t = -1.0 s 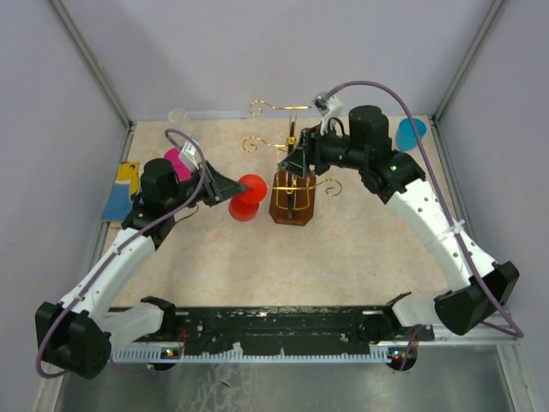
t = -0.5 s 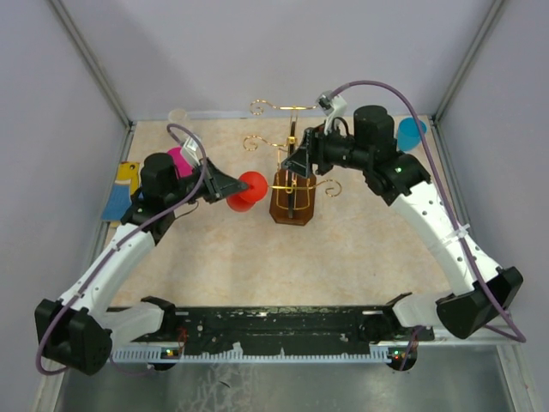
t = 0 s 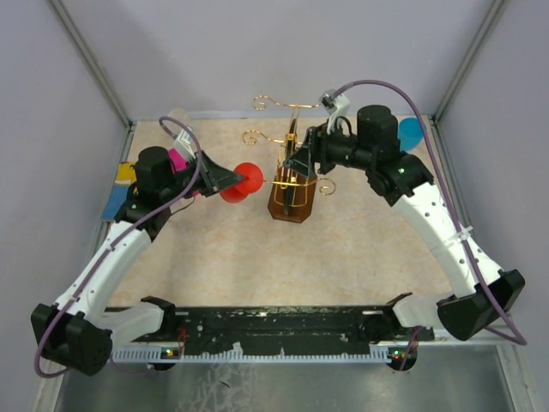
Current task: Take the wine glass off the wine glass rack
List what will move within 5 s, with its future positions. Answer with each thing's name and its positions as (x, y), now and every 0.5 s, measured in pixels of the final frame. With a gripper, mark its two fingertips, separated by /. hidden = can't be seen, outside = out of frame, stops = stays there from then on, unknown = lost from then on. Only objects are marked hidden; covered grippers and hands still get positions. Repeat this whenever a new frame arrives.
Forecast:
red wine glass: (238, 186) (230, 180) (236, 180) (240, 193) (242, 198) (244, 202) (238, 191) (234, 179) (232, 173) (232, 170) (249, 165)
robot's left gripper: (242, 176)/(242, 176) (228, 168)/(228, 168) (237, 163)/(237, 163) (233, 181)/(233, 181) (233, 194)/(233, 194) (227, 209)/(227, 209) (216, 219)/(216, 219) (220, 221)/(220, 221) stops
robot's right gripper: (285, 161)/(298, 154) (285, 161)/(298, 154) (287, 162)/(300, 154) (287, 162)/(300, 155) (285, 169)/(300, 163) (293, 196)/(304, 188) (289, 199)/(287, 200) (269, 183)/(264, 188) (246, 162)/(242, 171) (235, 155)/(228, 163) (228, 158)/(223, 164)

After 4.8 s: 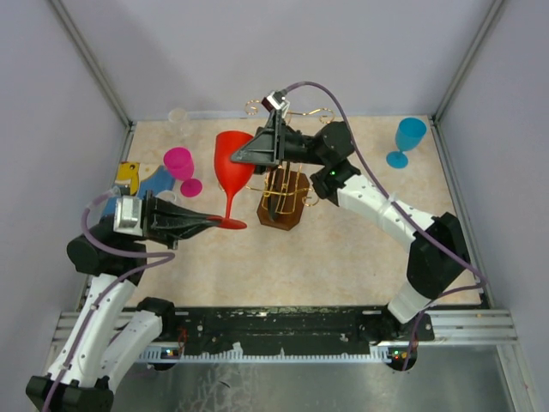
red wine glass: (233, 169) (284, 156) (334, 143) (390, 157) (412, 185) (417, 186) (415, 188) (415, 189) (415, 191) stops
robot's left gripper: (221, 218)/(221, 218) (222, 199)/(221, 243) (206, 197)/(214, 245) (206, 190)/(216, 234) (215, 187)/(224, 226) (216, 185)/(225, 222) (215, 187)/(224, 224) (215, 187)/(224, 223) (215, 187)/(225, 223) (216, 188)/(225, 223) (210, 164)/(226, 190)
robot's right gripper: (229, 158)/(223, 166) (230, 157)/(224, 162) (327, 131)/(334, 132) (387, 142)/(410, 151) (403, 173)/(428, 182) (409, 178)/(433, 186) (407, 182)/(429, 191) (403, 181)/(428, 191) (400, 178)/(429, 190) (404, 178)/(434, 191) (411, 150)/(444, 165)

